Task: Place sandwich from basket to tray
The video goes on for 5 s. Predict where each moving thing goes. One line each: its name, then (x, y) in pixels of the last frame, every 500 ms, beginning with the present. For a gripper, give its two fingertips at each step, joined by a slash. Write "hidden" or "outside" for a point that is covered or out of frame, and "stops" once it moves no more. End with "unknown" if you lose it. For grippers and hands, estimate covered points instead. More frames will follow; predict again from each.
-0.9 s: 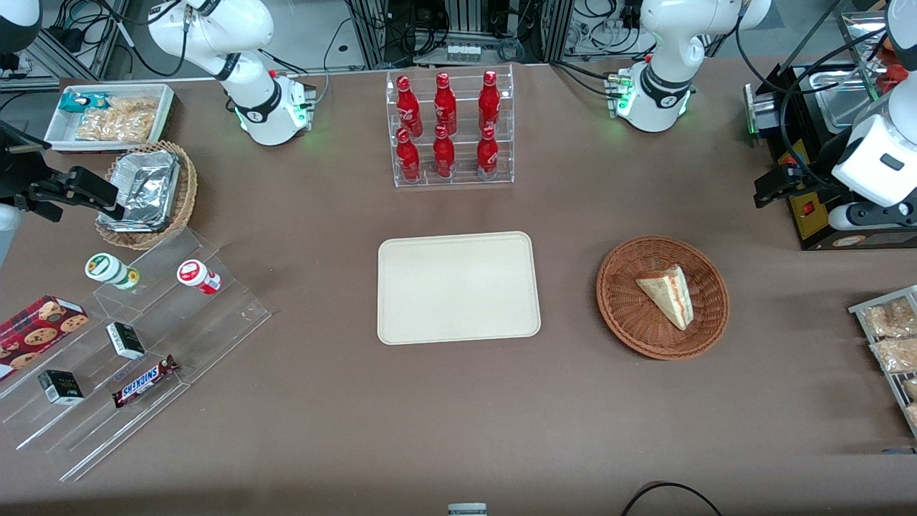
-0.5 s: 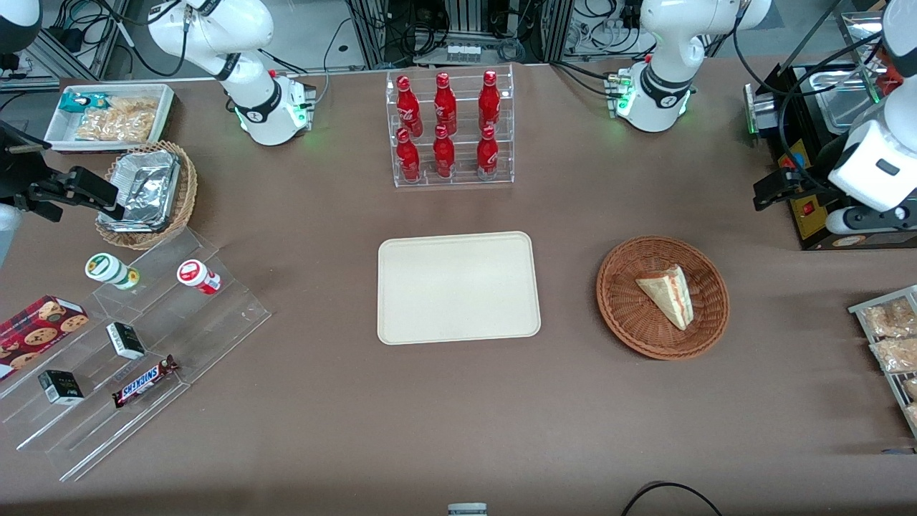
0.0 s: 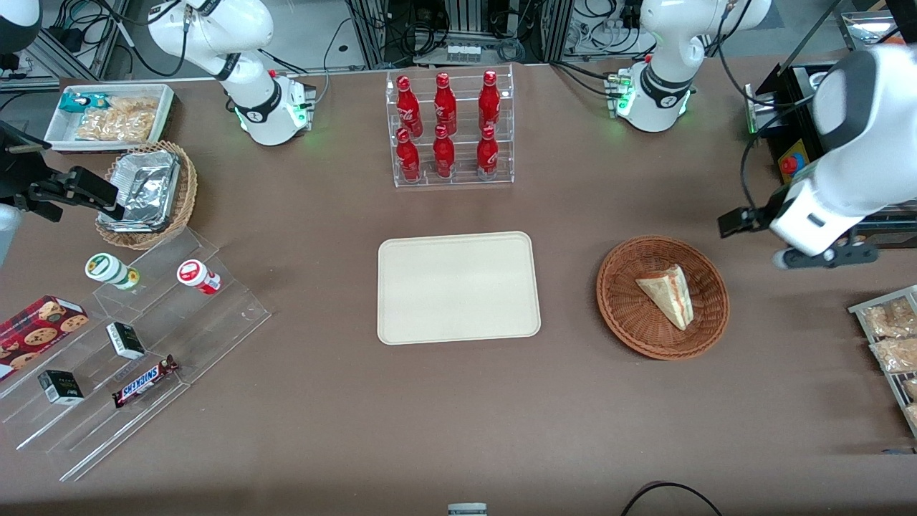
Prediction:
triangular sandwich: (668, 295) (668, 295) (668, 295) (668, 295) (668, 296) (658, 298) (608, 296) (557, 295) (508, 293) (474, 290) (460, 287)
gripper: (722, 235)/(772, 231) (690, 262)/(733, 258) (679, 271)/(715, 254) (668, 287)/(694, 262) (656, 291)/(678, 269) (663, 286)/(671, 280) (642, 265)/(648, 263) (574, 259)/(581, 258) (504, 262)/(510, 261) (463, 263)/(469, 262) (455, 263)/(461, 262)

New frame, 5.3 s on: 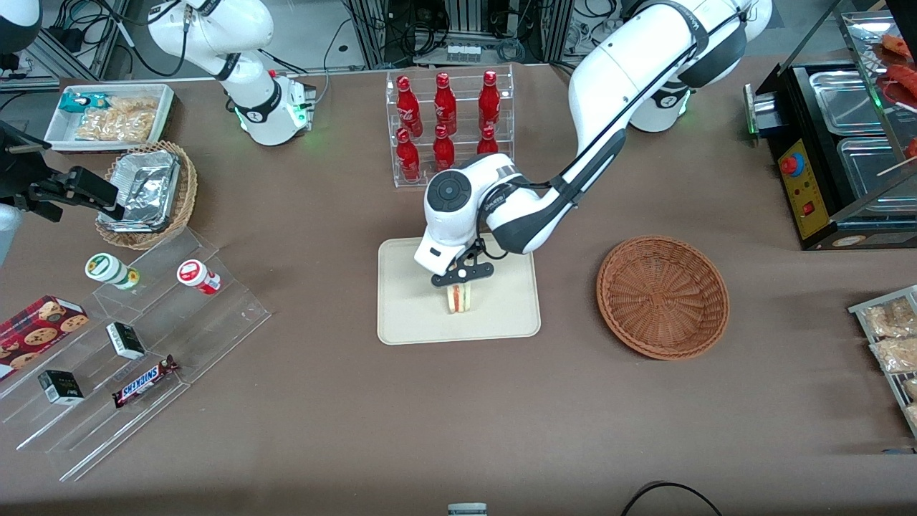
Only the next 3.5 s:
gripper: (453, 264)/(458, 263) (450, 267)/(463, 265) (437, 272)/(475, 262) (475, 268)/(517, 254) (544, 279)/(587, 264) (601, 273)/(648, 261) (662, 237)/(713, 230) (725, 208)/(781, 208)

